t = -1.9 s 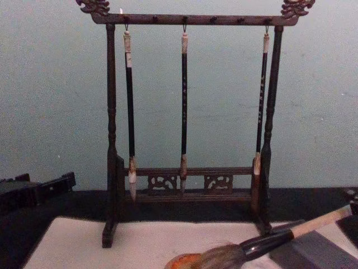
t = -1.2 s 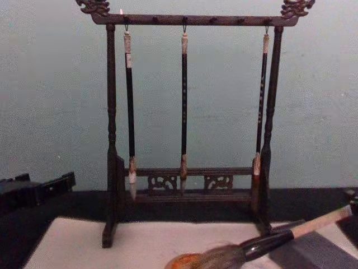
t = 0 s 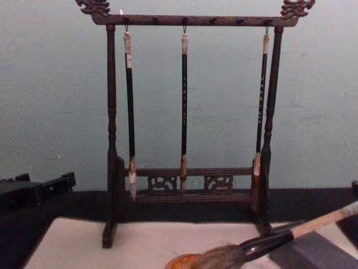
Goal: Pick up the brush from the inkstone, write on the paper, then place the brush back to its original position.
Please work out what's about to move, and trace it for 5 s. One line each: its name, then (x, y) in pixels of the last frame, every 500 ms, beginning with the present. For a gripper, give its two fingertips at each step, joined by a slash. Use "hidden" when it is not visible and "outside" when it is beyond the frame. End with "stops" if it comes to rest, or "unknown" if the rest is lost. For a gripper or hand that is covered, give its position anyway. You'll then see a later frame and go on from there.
robot's right gripper: (356, 184)/outside outside (357, 188)/outside outside outside (348, 191)/outside (341, 191)/(355, 233) (336, 189)/(347, 231) (333, 187)/(344, 229) stops

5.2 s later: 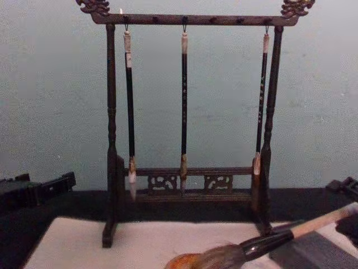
large calligraphy brush with wooden handle: (272, 241) (272, 241) (273, 241) (273, 241) (275, 228) (278, 211) (272, 197) (249, 191) (222, 194) (195, 201) (200, 217)
robot's right gripper: (333, 185)/(344, 226) (334, 193)/(341, 218) (339, 203)/(340, 210) (339, 203)/(340, 211) (341, 191)/(343, 199) (352, 171)/(352, 179) (335, 133)/(338, 140) (286, 114)/(291, 118) (234, 122)/(241, 122) (204, 124)/(211, 123) (195, 144)/(202, 143)

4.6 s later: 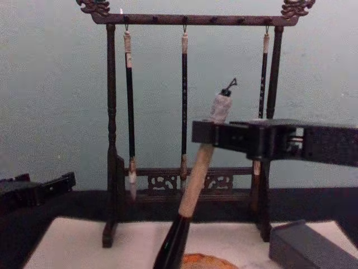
large calligraphy brush with wooden handle: (190, 202) (202, 221) (227, 231) (252, 212) (235, 193) (211, 213) (242, 225) (271, 199) (229, 185) (221, 224) (260, 232)
robot's right gripper: (198, 126)/(205, 125) (199, 149)/(206, 148) (236, 158)/(242, 157) (281, 146)/(286, 146) (247, 98)/(253, 99) (222, 140)/(228, 141) (259, 156)/(265, 156) (301, 124)/(306, 125) (248, 104)/(254, 105) (233, 151)/(239, 151) (277, 162)/(283, 162)

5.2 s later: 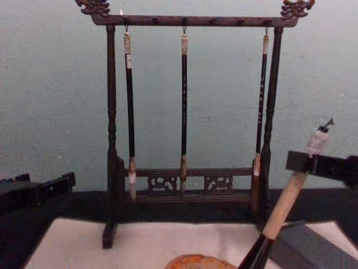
large calligraphy brush with wooden handle: (273, 229) (266, 192) (221, 209) (257, 224) (273, 213) (261, 168) (258, 168) (266, 187) (270, 203) (274, 216) (275, 222)
robot's right gripper: (292, 157)/(297, 158) (291, 117)/(295, 118) (242, 135)/(248, 136) (274, 163)/(279, 164) (309, 146)/(314, 148) (297, 91)/(301, 95) (307, 108)/(310, 113) (313, 136)/(316, 142) (317, 156)/(320, 162) (325, 165)/(328, 171) (328, 172)/(331, 178)

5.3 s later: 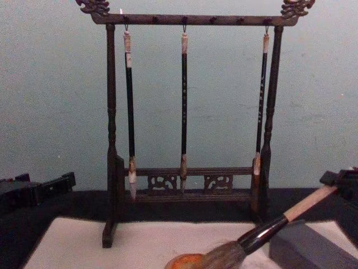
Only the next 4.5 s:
large calligraphy brush with wooden handle: (276, 225) (277, 229) (275, 234) (271, 238) (268, 240) stops
robot's right gripper: (328, 178)/(331, 184) (330, 185)/(333, 192) (332, 192)/(334, 198) (333, 204)/(336, 210) (334, 206)/(337, 213) (331, 200)/(342, 221) (337, 197)/outside (347, 196)/outside (333, 185)/outside (292, 179)/(333, 172)

